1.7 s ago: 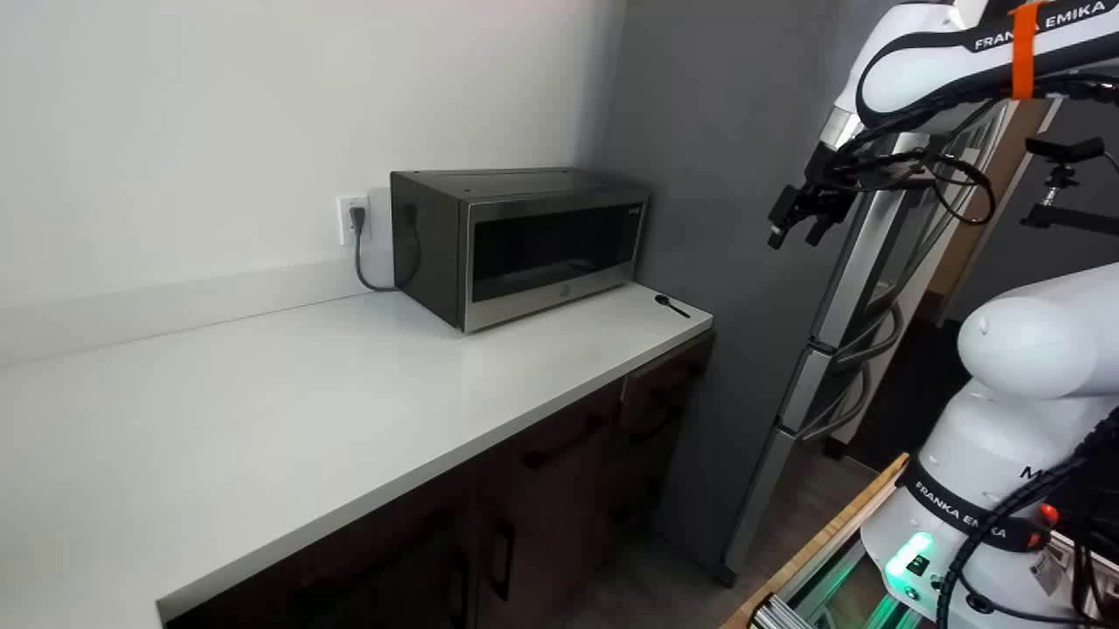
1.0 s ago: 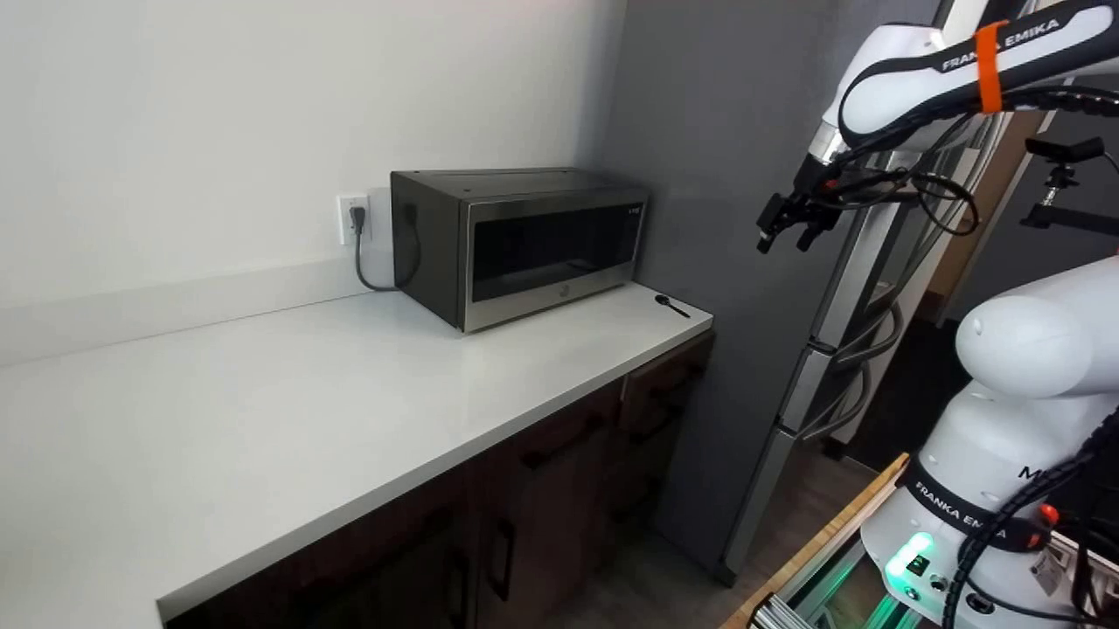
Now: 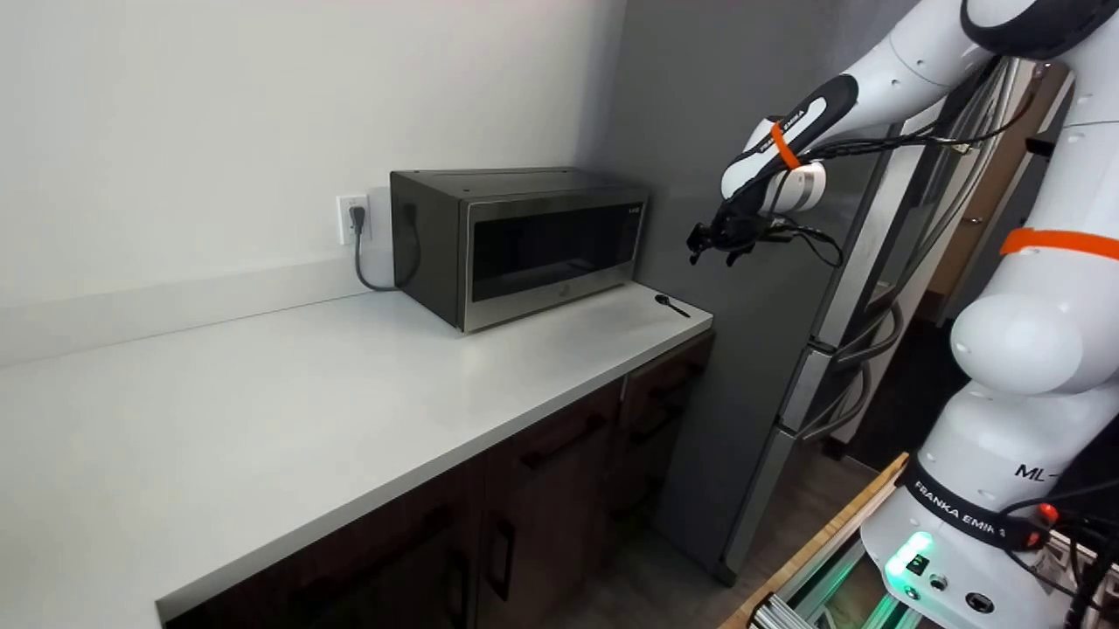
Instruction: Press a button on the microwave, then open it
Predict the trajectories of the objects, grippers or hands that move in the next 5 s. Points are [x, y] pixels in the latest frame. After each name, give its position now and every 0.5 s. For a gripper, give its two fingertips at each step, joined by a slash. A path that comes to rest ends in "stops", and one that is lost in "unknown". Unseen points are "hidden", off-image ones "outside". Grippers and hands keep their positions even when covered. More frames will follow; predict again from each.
gripper: [727, 265]/[693, 264] [708, 261]/[676, 259] [700, 263]/[669, 261] [693, 265]/[662, 263] [677, 268]/[649, 264] [676, 267]/[648, 263] [677, 270]/[651, 270] [683, 268]/[660, 273] [672, 268]/[650, 272] [658, 268]/[644, 270] [641, 271]/[639, 271]

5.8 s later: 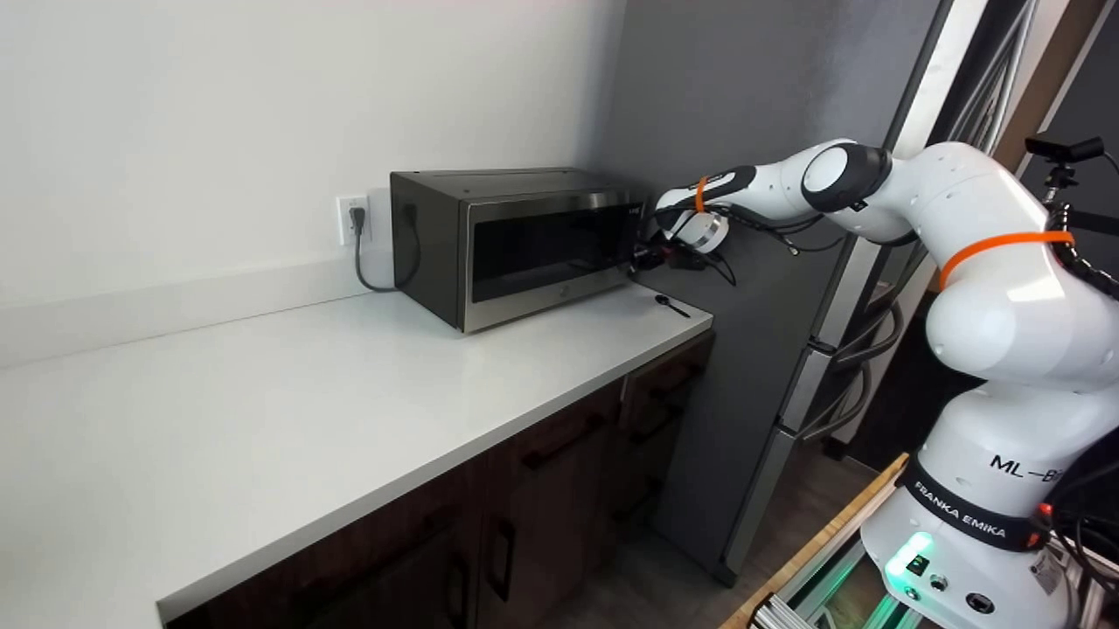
gripper: [630, 277]/[630, 277] [626, 274]/[626, 274] [625, 274]/[625, 274] [619, 278]/[619, 278] [620, 278]/[620, 278] [626, 281]/[626, 280] [629, 283]/[629, 283] [641, 286]/[640, 286] [672, 292]/[658, 294] [696, 279]/[668, 285] [714, 251]/[684, 258]

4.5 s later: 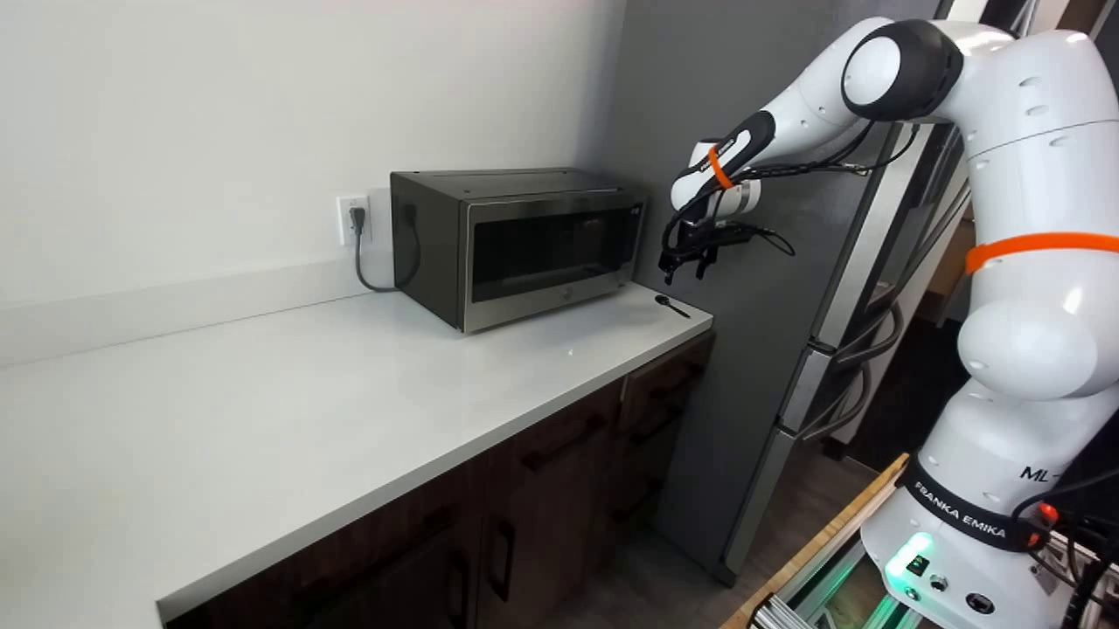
gripper: [697, 278]/[669, 284] [715, 248]/[685, 256] [718, 211]/[686, 215] [713, 178]/[681, 174] [707, 177]/[675, 168] [682, 156]/[653, 134] [685, 165]/[661, 137] [704, 190]/[681, 163] [700, 197]/[675, 171] [688, 196]/[663, 173] [674, 200]/[648, 179]

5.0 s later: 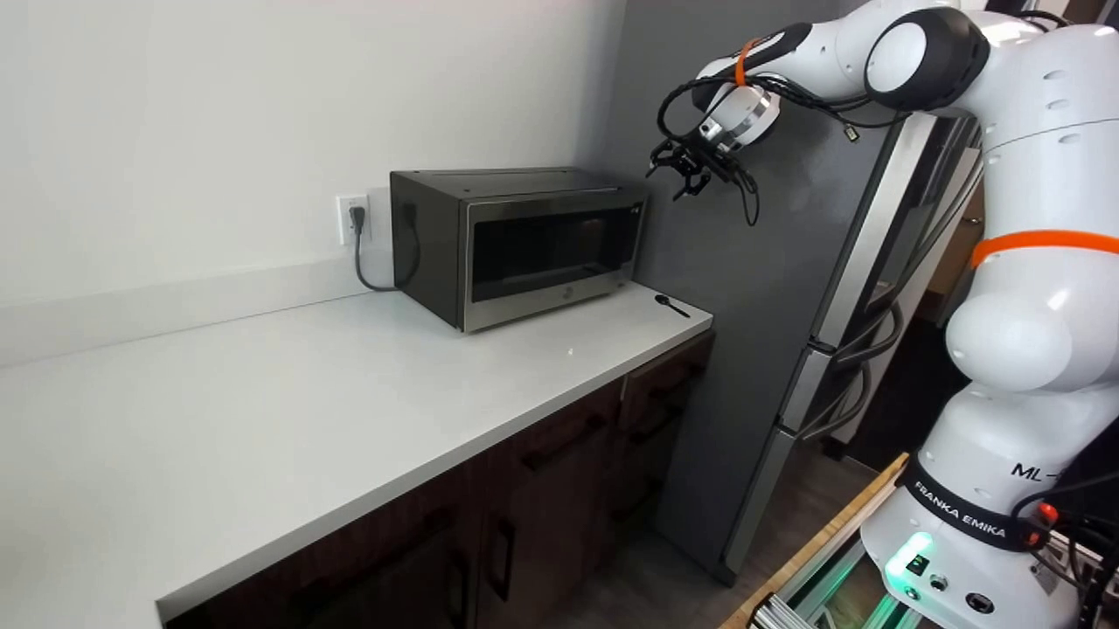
gripper: [674, 200]/[648, 179] [661, 202]/[635, 183] [655, 210]/[628, 192] [653, 212]/[627, 194] [650, 217]/[623, 199] [651, 230]/[623, 213] [666, 204]/[637, 188] [680, 197]/[651, 181] [678, 195]/[650, 180] [672, 193]/[645, 178] [670, 202]/[643, 188]

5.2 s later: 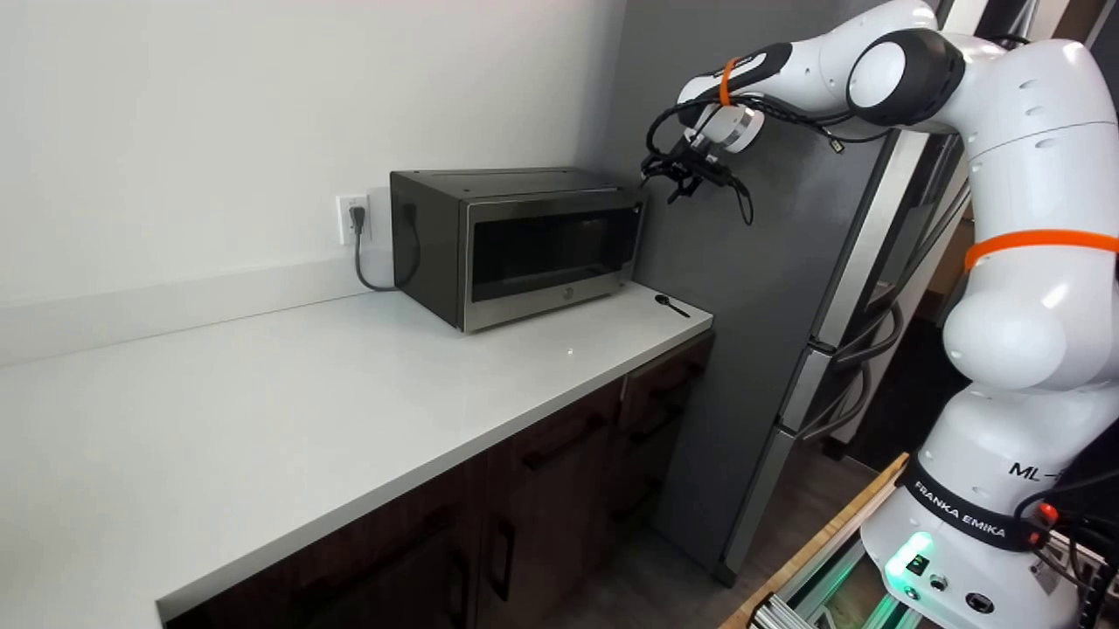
microwave door with dark window: [546, 259] [546, 259] [546, 259] [546, 259] [550, 260] [555, 261] [559, 263] [565, 266] [573, 270] [580, 275] [588, 283]
gripper: [668, 203]/[641, 188] [663, 199]/[636, 185] [654, 198]/[628, 184] [650, 201]/[625, 188] [648, 209]/[622, 195] [649, 218]/[622, 207] [648, 213]/[620, 205] [654, 217]/[625, 208] [675, 221]/[644, 212] stops

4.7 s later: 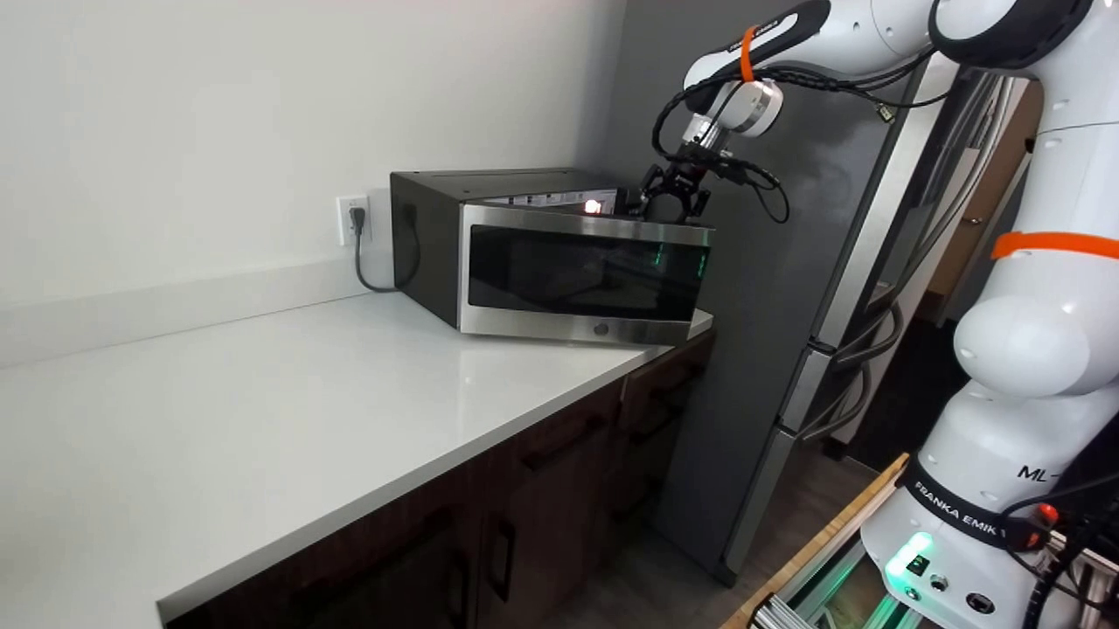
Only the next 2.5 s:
microwave door with dark window: [584, 278] [591, 287] [594, 295] [592, 308] [579, 321] [558, 330]
gripper: [676, 228]/[644, 215] [686, 217]/[654, 208] [689, 199]/[659, 194] [676, 188]/[649, 178] stops

